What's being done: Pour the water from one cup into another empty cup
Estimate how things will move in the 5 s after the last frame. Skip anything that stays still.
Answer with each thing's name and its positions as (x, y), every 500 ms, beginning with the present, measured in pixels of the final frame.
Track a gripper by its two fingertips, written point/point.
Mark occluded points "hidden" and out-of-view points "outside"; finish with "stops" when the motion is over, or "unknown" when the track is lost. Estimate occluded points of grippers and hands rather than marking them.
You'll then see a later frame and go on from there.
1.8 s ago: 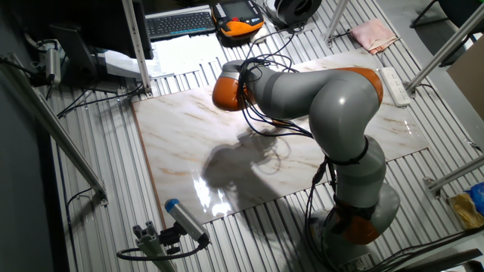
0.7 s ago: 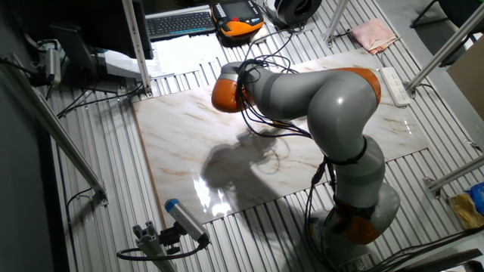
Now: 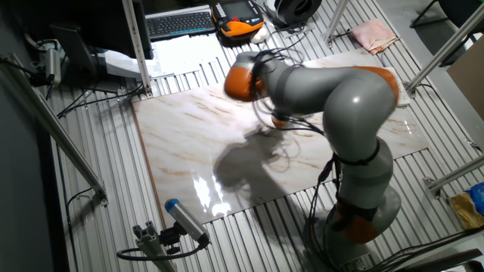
clear glass mug: (265, 108) (283, 104) (295, 100) (306, 97) (311, 97) (313, 99) (314, 101) (314, 103) (314, 105) stops
gripper: (298, 87)/(298, 87) (302, 86)/(303, 85) (307, 85)/(307, 84) (313, 87)/(314, 86) (317, 88)/(318, 87) (320, 90)/(321, 90) (322, 93)/(323, 93) (323, 96)/(323, 96) stops

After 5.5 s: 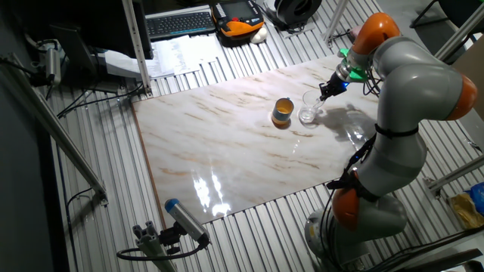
gripper: (320, 99)/(321, 99) (319, 99)/(320, 99) (319, 99)/(320, 99) (318, 99)/(319, 100) (318, 100)/(319, 100) (317, 100)/(319, 100) (315, 99)/(321, 99) (314, 93)/(323, 94) (314, 88)/(317, 88) (307, 85)/(307, 85) (299, 86)/(299, 86)

